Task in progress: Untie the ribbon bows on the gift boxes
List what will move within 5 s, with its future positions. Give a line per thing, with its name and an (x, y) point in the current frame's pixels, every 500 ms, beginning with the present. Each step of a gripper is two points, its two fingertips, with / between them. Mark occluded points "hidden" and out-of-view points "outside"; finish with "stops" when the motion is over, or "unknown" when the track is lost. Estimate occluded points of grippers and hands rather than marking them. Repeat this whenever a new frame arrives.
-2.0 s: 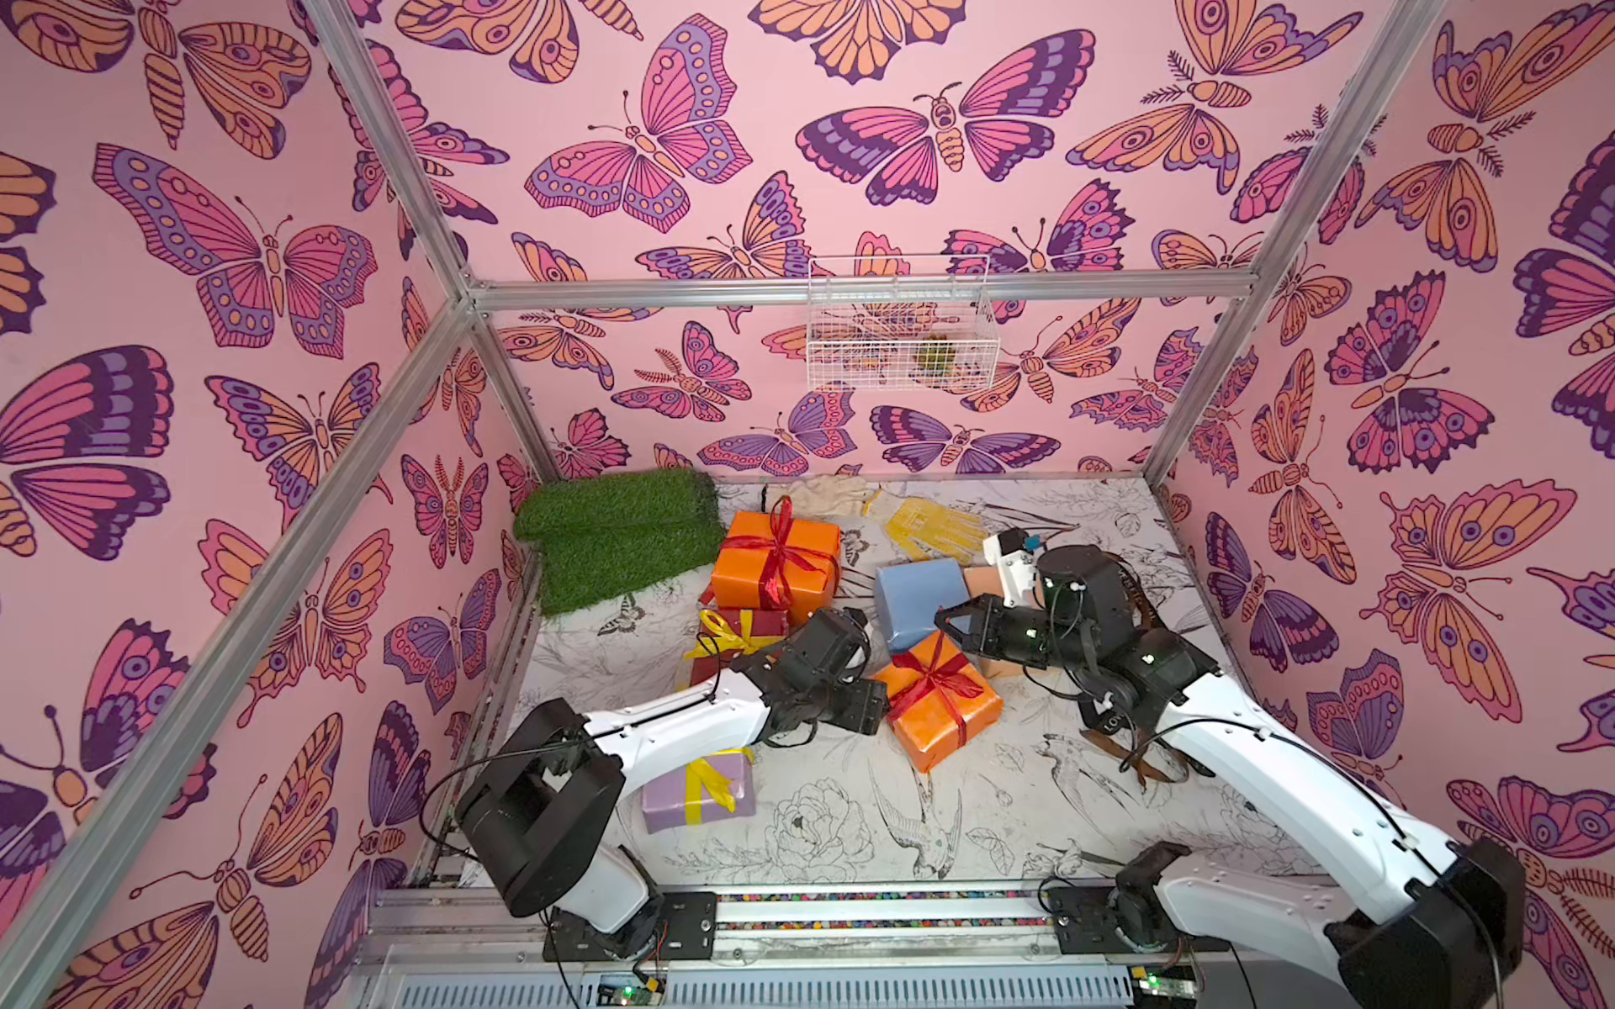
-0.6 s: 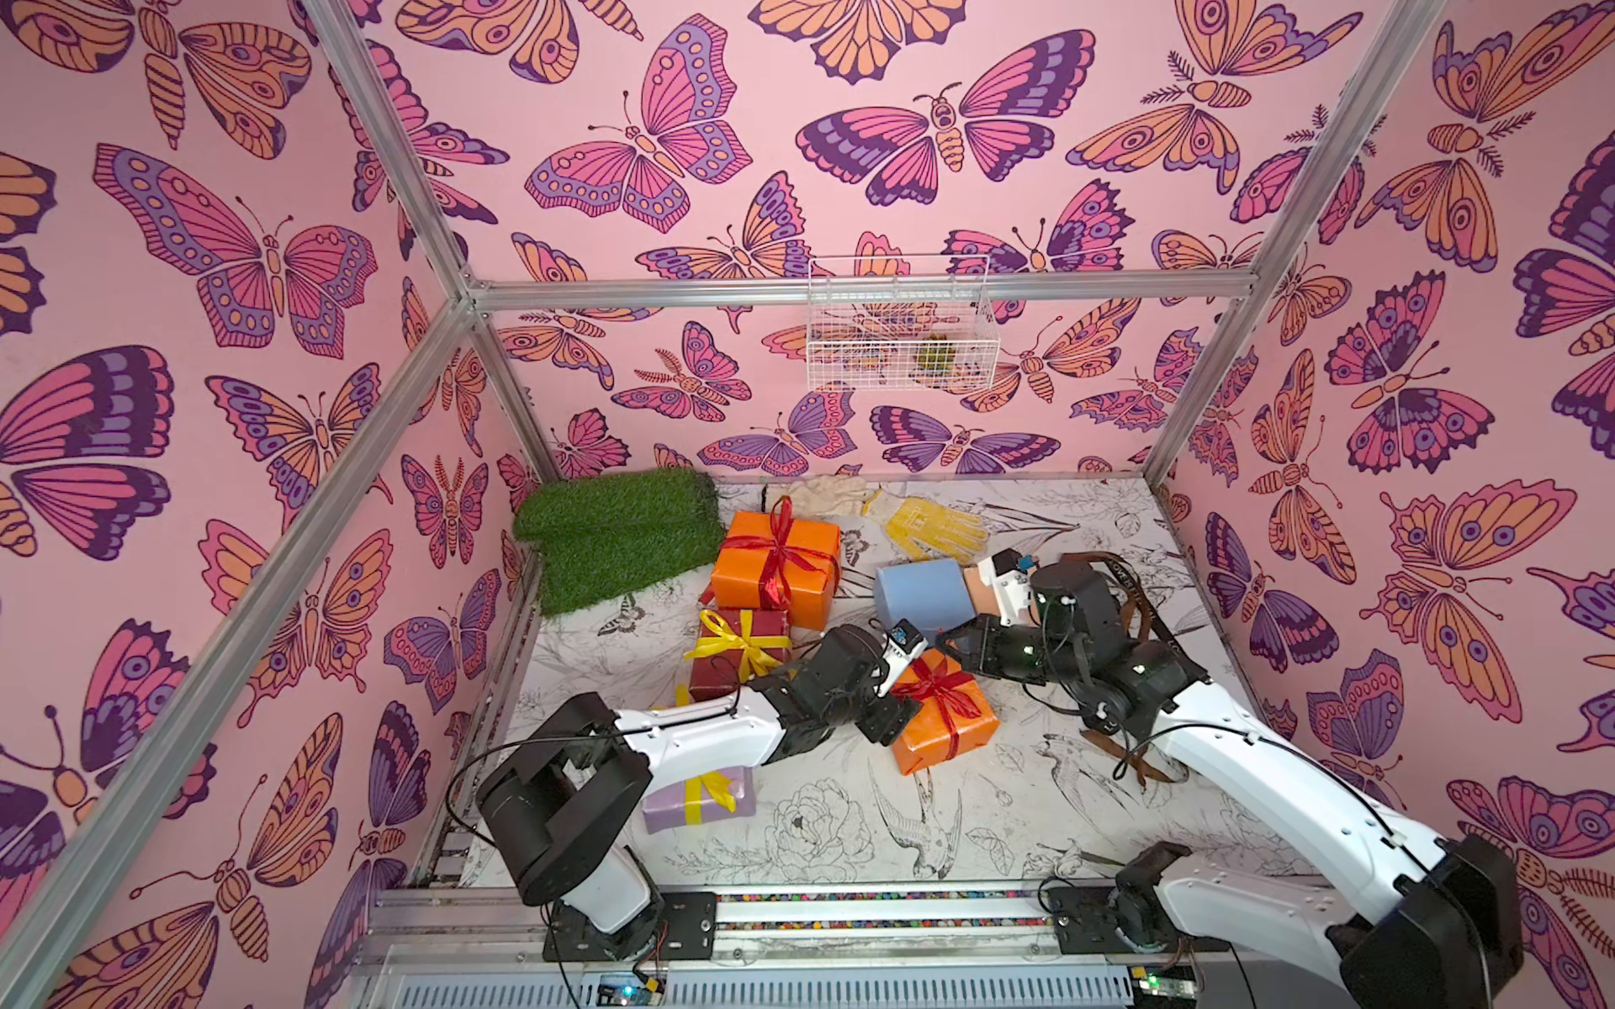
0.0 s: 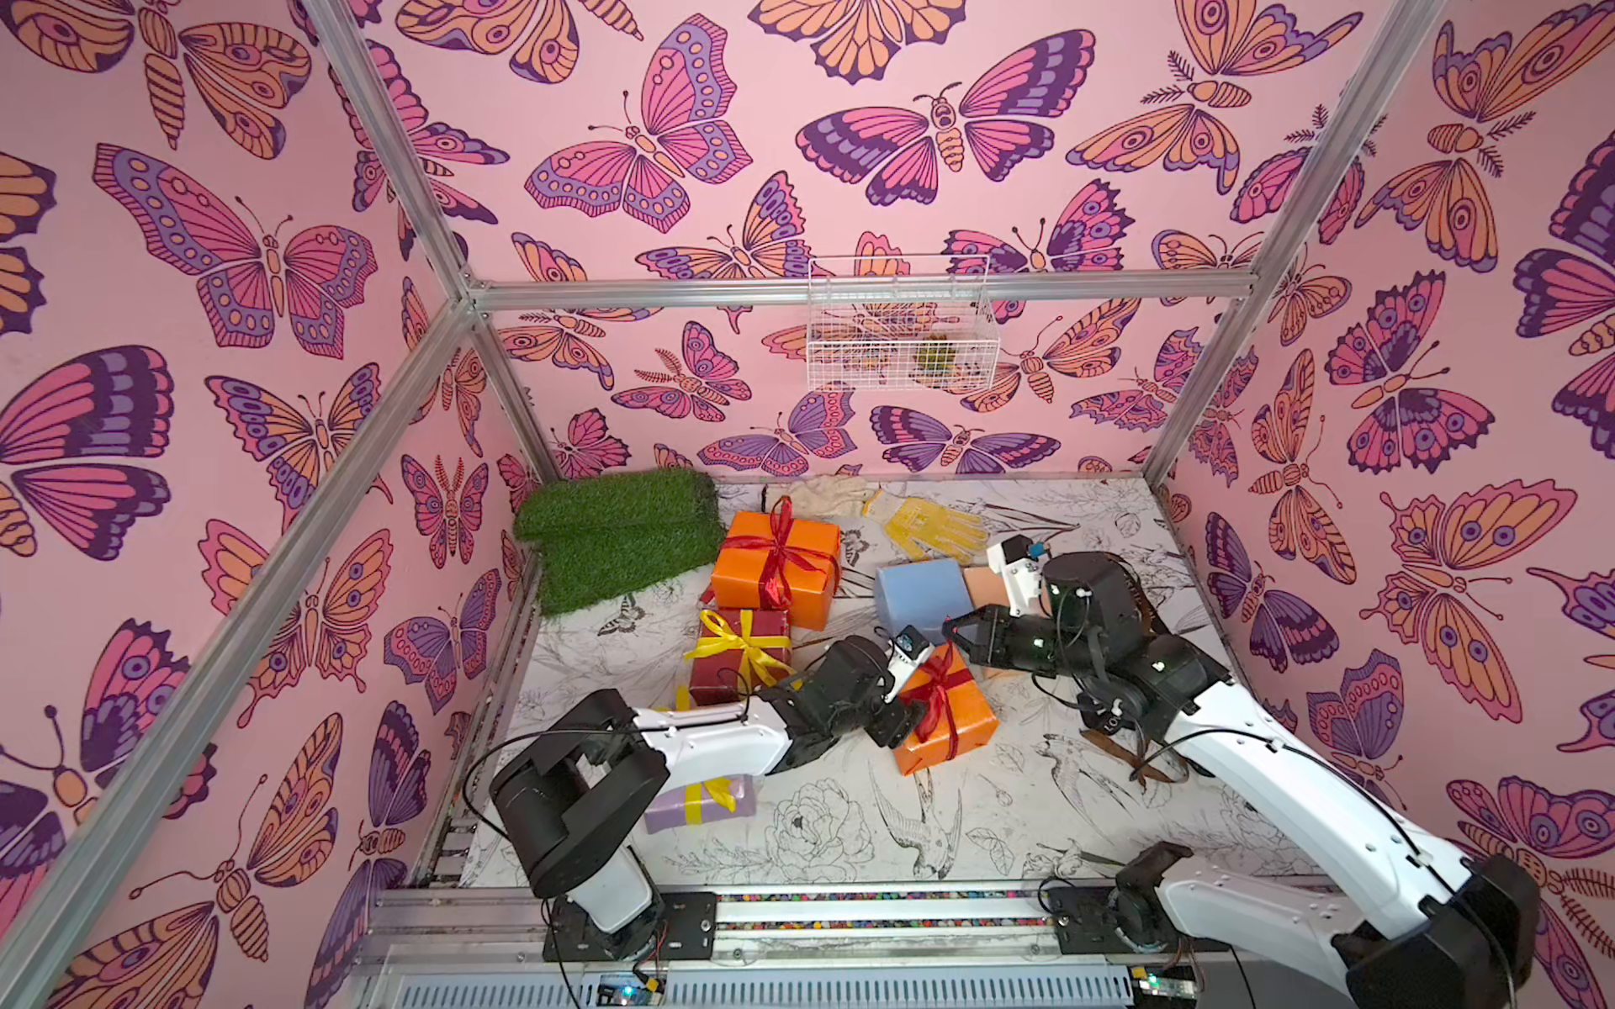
robot's right gripper: (943, 628)/(944, 628) (968, 582)/(968, 583) (1009, 525)/(1009, 525) (977, 494)/(1008, 500) (983, 627)/(1005, 629) (964, 663)/(979, 664) (949, 689)/(964, 691) (961, 687)/(983, 687) (950, 703)/(968, 704) (959, 702)/(974, 700) (936, 695)/(960, 683)

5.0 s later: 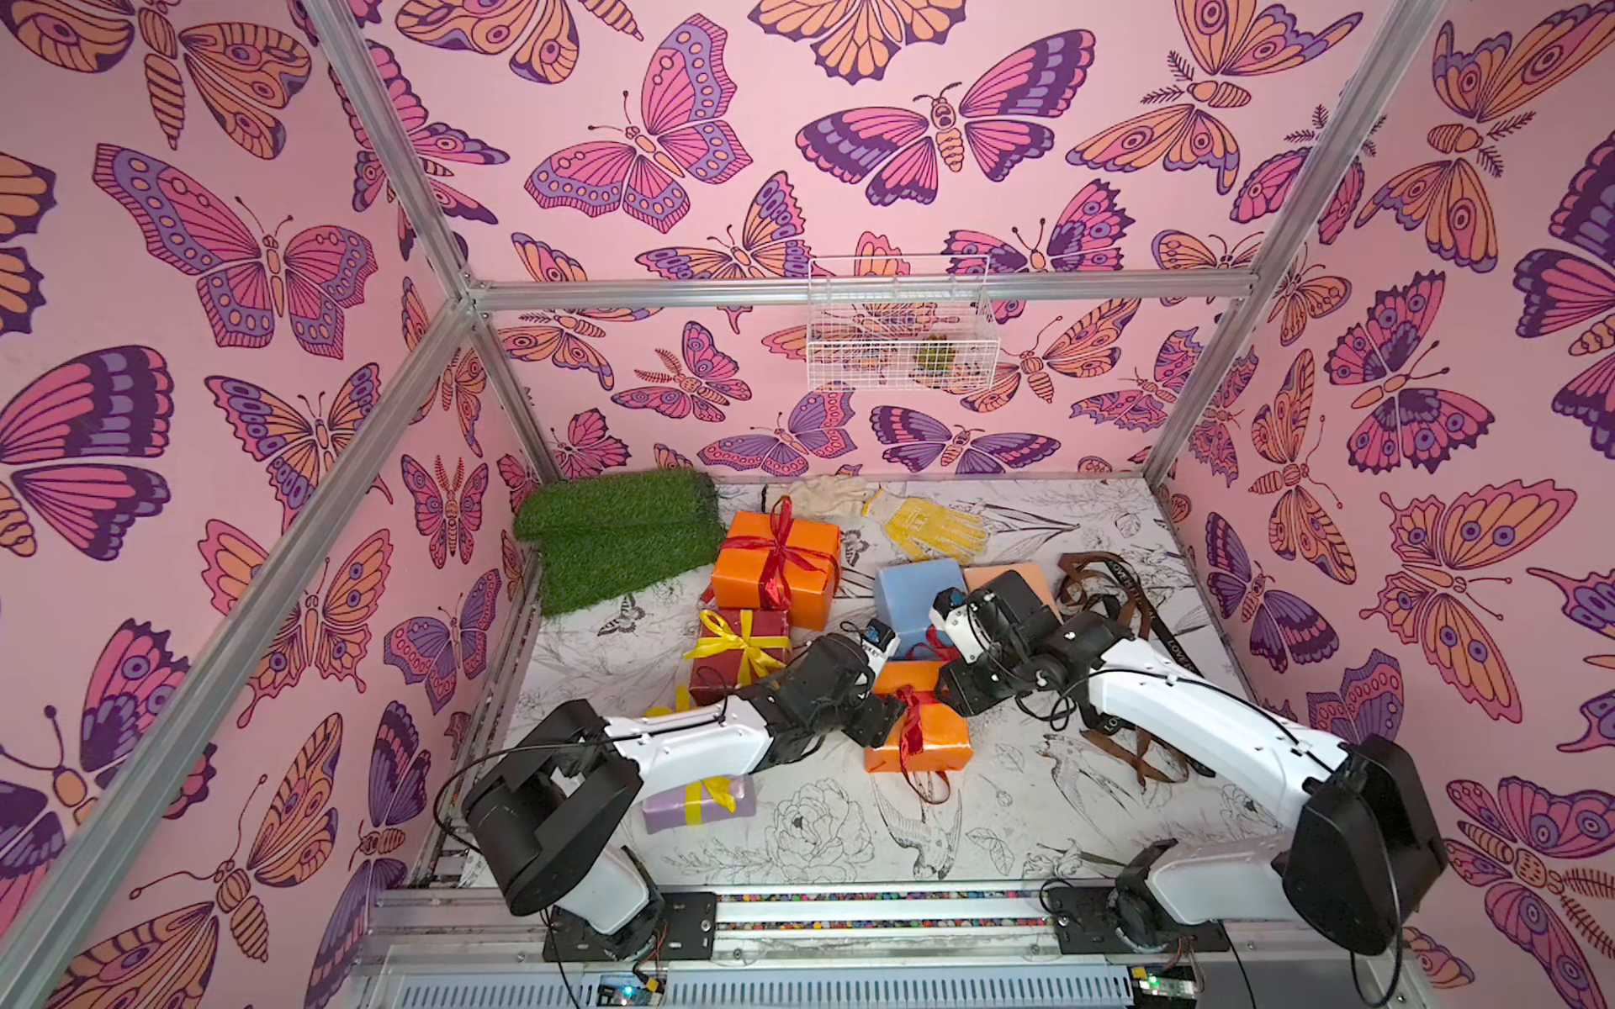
robot's right gripper: (936, 695)/(959, 683) (925, 696)/(945, 683) (921, 704)/(944, 688) (923, 704)/(943, 687) (926, 696)/(934, 689) (928, 694)/(928, 693) (925, 678)/(926, 678) (919, 699)/(943, 681) (918, 709)/(942, 687) (914, 705)/(939, 683) (916, 691)/(929, 680)

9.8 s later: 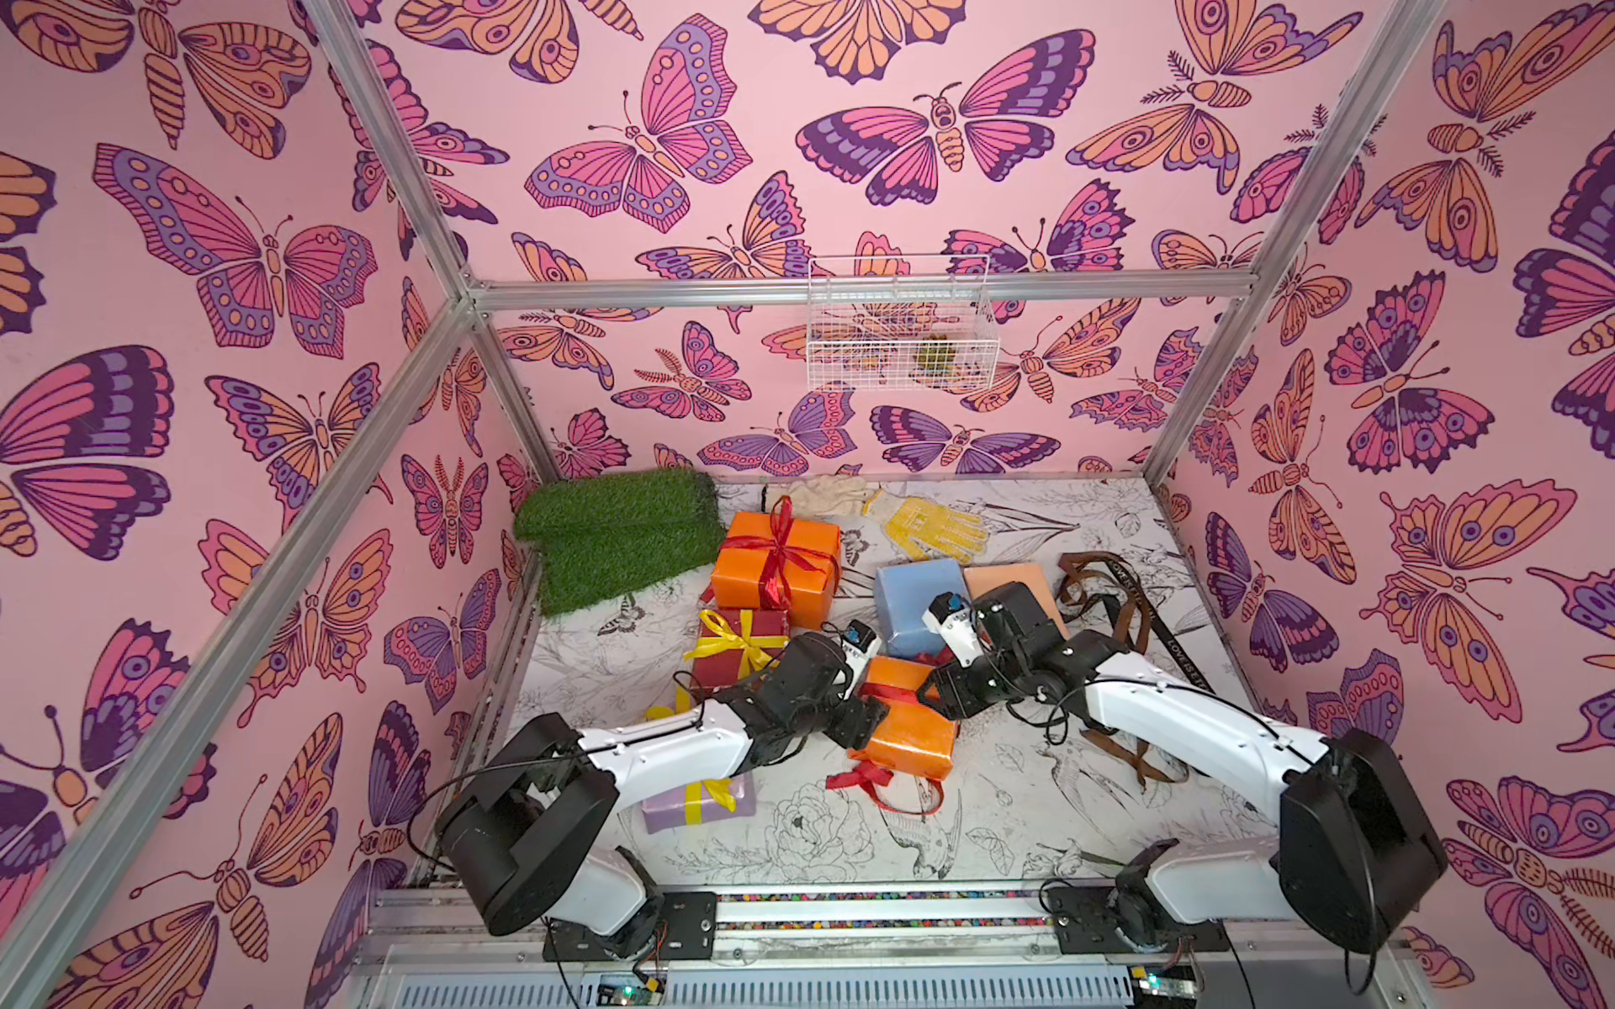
red ribbon: (898, 744) (898, 744) (898, 745) (898, 747) (904, 744) (915, 737) (941, 699) (966, 663) (1015, 555) (1139, 493) (1313, 522)
robot's right gripper: (917, 696)/(942, 684) (915, 687)/(939, 676) (905, 686)/(922, 680) (896, 699)/(904, 697) (902, 706)/(902, 706) (908, 676)/(908, 676) (917, 613)/(917, 613) (946, 544)/(946, 544) (1050, 429)/(1050, 428) (1267, 289)/(1267, 289) (1578, 205)/(1579, 205)

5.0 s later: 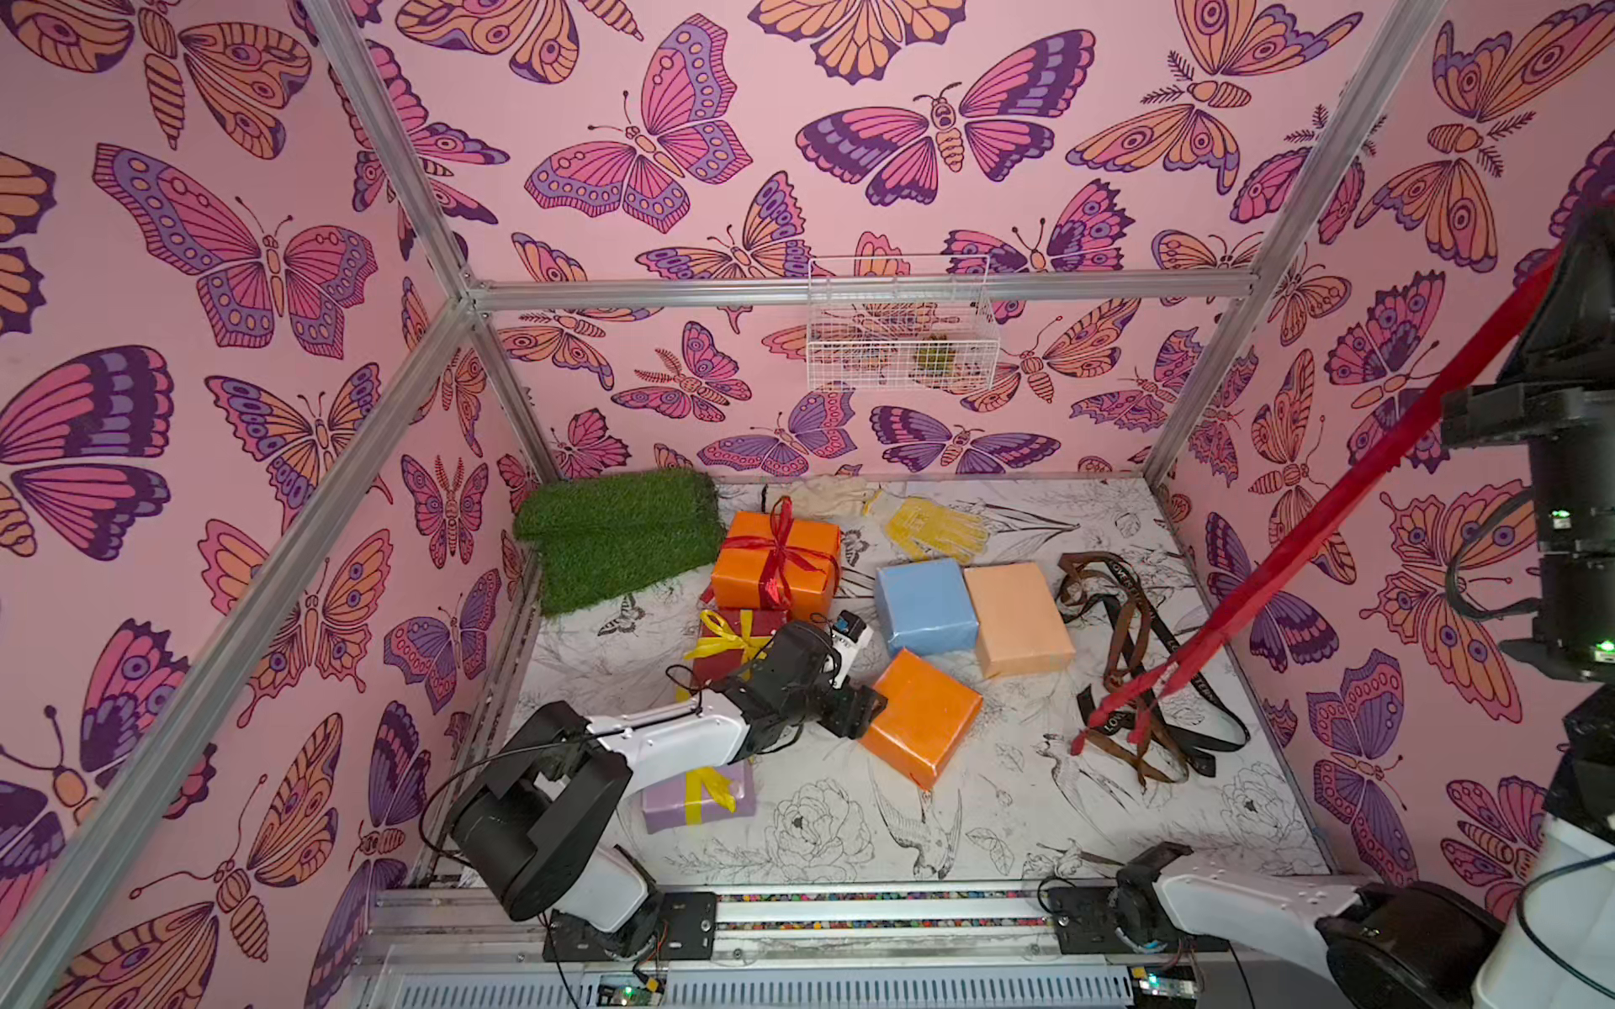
small orange gift box: (918, 719) (918, 719) (919, 719) (920, 719) (921, 719) (926, 714) (932, 708) (940, 694) (951, 676) stops
red ribbon: (1320, 515) (1218, 625) (1169, 683) (1167, 697) stops
robot's left gripper: (849, 682)/(885, 703) (848, 681)/(884, 702) (842, 682)/(878, 704) (843, 684)/(879, 706) (852, 681)/(888, 703) (868, 686)/(898, 705) (883, 695)/(903, 705) (896, 688)/(914, 697) (908, 674)/(927, 682) (882, 665)/(922, 682) (742, 614)/(794, 615)
robot's right gripper: (1573, 203)/(1574, 203) (1304, 370)/(1304, 370) (1140, 518)/(1140, 518) (1066, 558)/(1109, 575) (975, 614)/(1020, 619) (954, 707)/(989, 717) (947, 702)/(975, 714) (953, 659)/(979, 670) (954, 628)/(980, 636) (973, 598)/(1015, 601) (924, 626)/(956, 623)

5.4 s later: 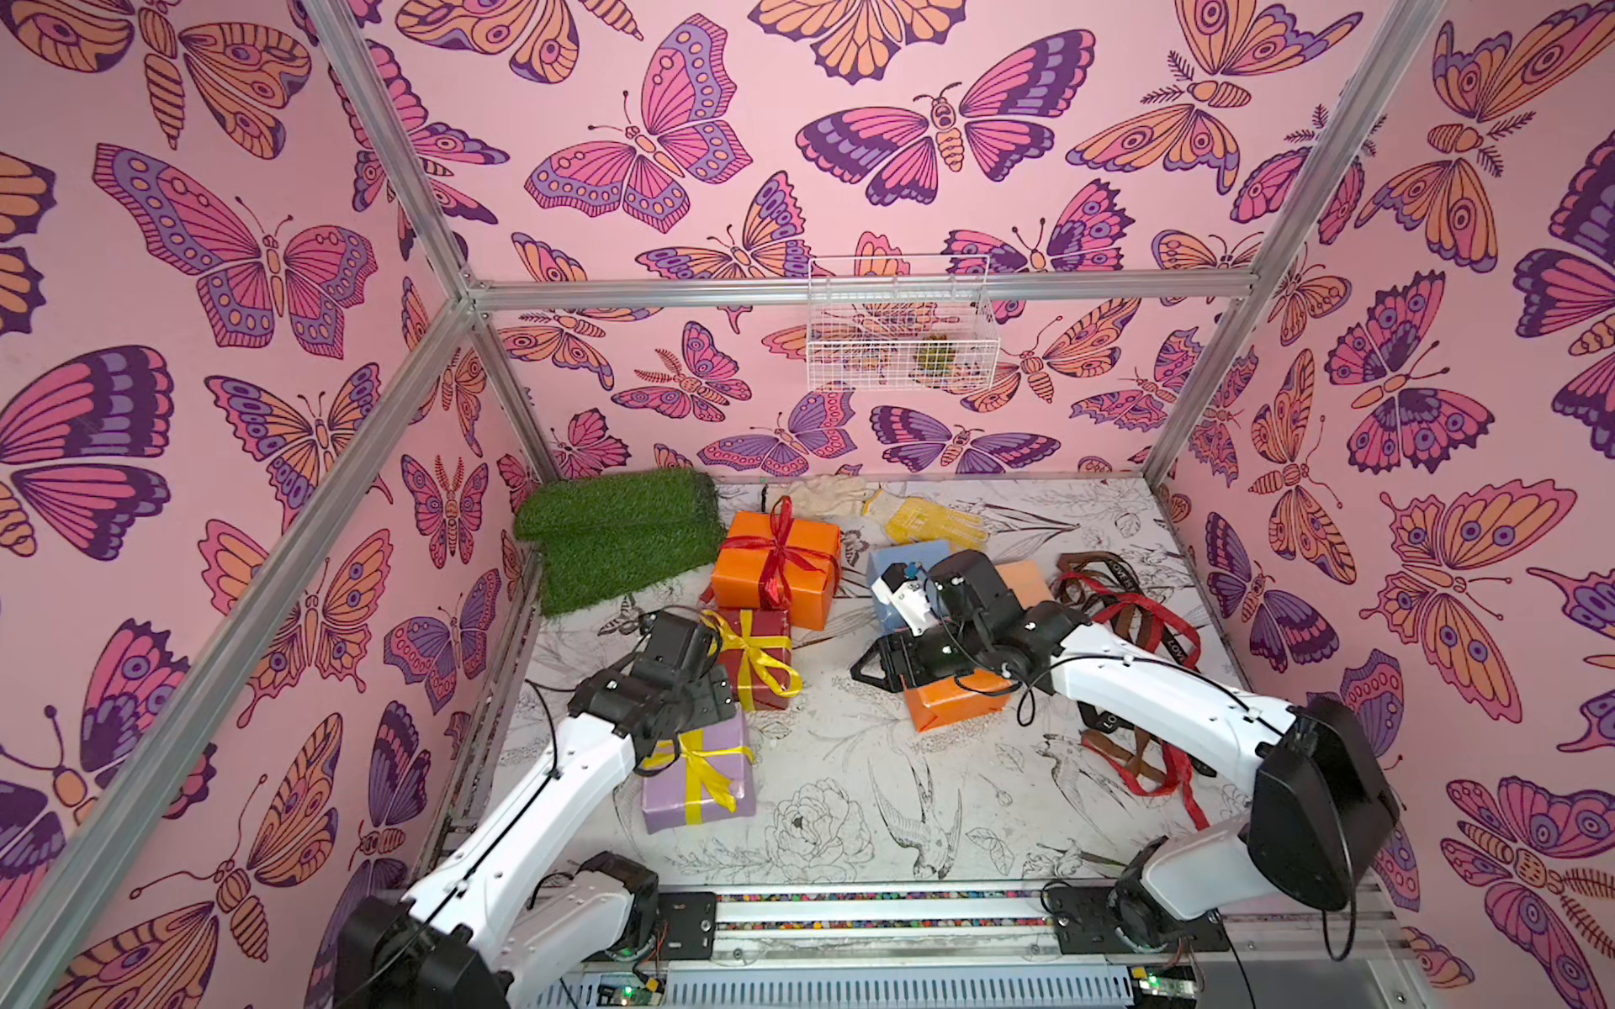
lilac gift box: (697, 769) (706, 768) (749, 765) (817, 755) (852, 744) stops
yellow ribbon: (694, 754) (704, 754) (750, 753) (819, 744) (852, 730) (855, 727) (855, 726) (857, 724) (858, 724) (860, 721) (868, 704)
robot's left gripper: (648, 711)/(716, 691) (642, 772)/(704, 735) (695, 772)/(746, 741) (780, 754)/(828, 737) (807, 722)/(854, 710) (793, 713)/(834, 706) stops
robot's right gripper: (853, 672)/(880, 664) (847, 683)/(872, 675) (850, 699)/(873, 692) (862, 750)/(881, 746) (886, 717)/(910, 710) (873, 694)/(891, 690) (862, 678)/(879, 677) (851, 677)/(864, 676) (847, 673)/(867, 674) (852, 667)/(852, 667) (861, 609)/(861, 609)

